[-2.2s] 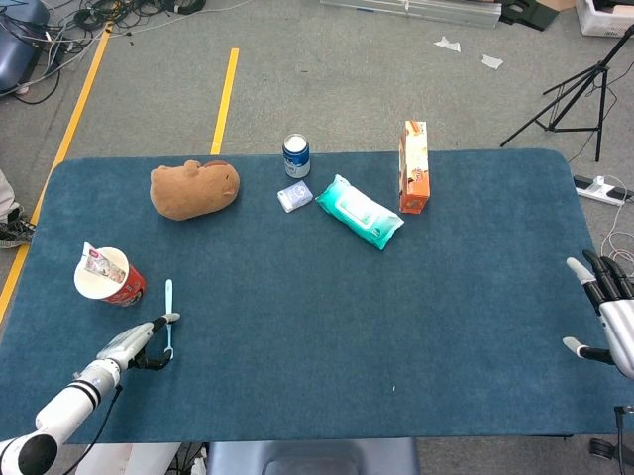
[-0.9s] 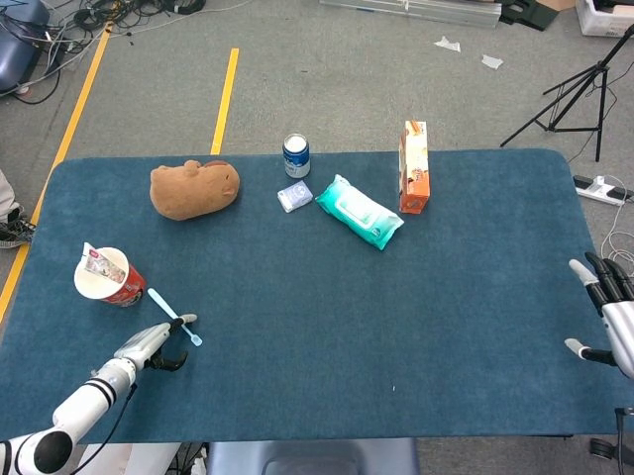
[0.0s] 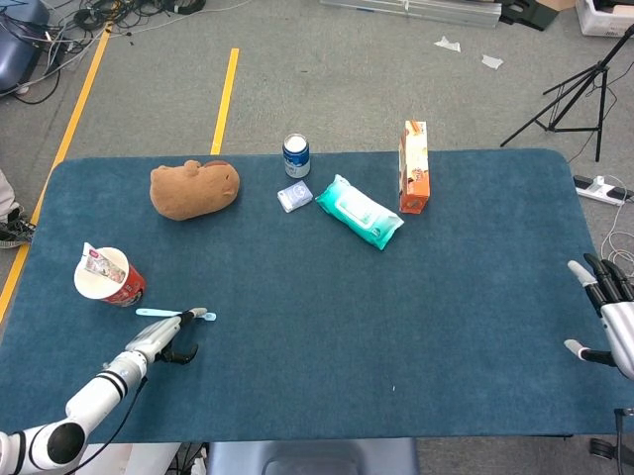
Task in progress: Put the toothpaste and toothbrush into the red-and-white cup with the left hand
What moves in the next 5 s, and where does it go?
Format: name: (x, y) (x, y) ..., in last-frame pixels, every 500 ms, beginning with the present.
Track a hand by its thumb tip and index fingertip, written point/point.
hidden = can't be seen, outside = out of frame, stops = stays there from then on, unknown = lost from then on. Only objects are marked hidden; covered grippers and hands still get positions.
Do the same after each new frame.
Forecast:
left robot hand: (197, 345)/(207, 311) (199, 341)/(213, 305) (187, 330)/(198, 307) (185, 327)/(192, 301) (185, 323)/(190, 304) (184, 322)/(188, 303) (181, 321)/(185, 304) (176, 320)/(179, 305) stops

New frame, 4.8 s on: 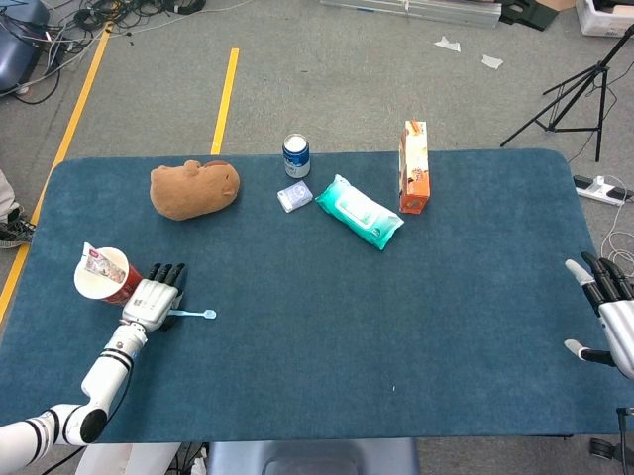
light blue toothbrush: (176, 313) (177, 313) (177, 314) (178, 313) (182, 313) (183, 296) (163, 257) (124, 241) (110, 243) (111, 250) (114, 255)
left robot hand: (175, 318)/(176, 308) (175, 318)/(175, 308) (175, 319)/(173, 310) (176, 319)/(173, 310) (182, 319)/(178, 311) (186, 301)/(180, 292) (167, 263)/(160, 254) (130, 245)/(122, 237) (116, 247)/(108, 240) (116, 254)/(109, 247) (119, 259)/(112, 253)
right robot hand: (565, 341)/(566, 261) (565, 342)/(566, 261) (565, 343)/(567, 262) (563, 343)/(563, 263) (559, 343)/(559, 263) (556, 343)/(555, 262) (554, 342)/(552, 262) (551, 339)/(549, 258) stops

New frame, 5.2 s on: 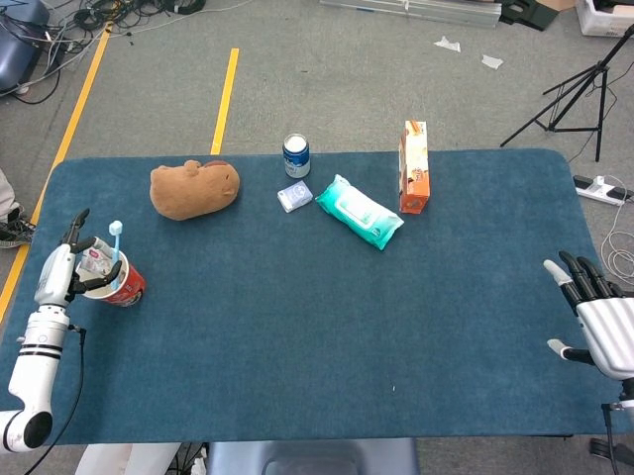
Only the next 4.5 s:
light blue toothbrush: (115, 256) (116, 258) (115, 266) (117, 274) (120, 278) stops
left robot hand: (120, 261)/(113, 254) (122, 261)/(114, 254) (121, 269)/(113, 261) (121, 270)/(116, 259) (123, 270)/(120, 259) (129, 271)/(127, 260) (132, 274)/(132, 258) (123, 286)/(123, 252) (95, 323)/(92, 256) (70, 352)/(71, 285)
right robot hand: (548, 341)/(545, 261) (547, 341)/(543, 261) (547, 342)/(544, 262) (546, 342)/(542, 263) (546, 342)/(542, 263) (547, 343)/(542, 262) (549, 343)/(546, 262) (555, 342)/(551, 262) (563, 343)/(558, 263) (564, 347)/(558, 267)

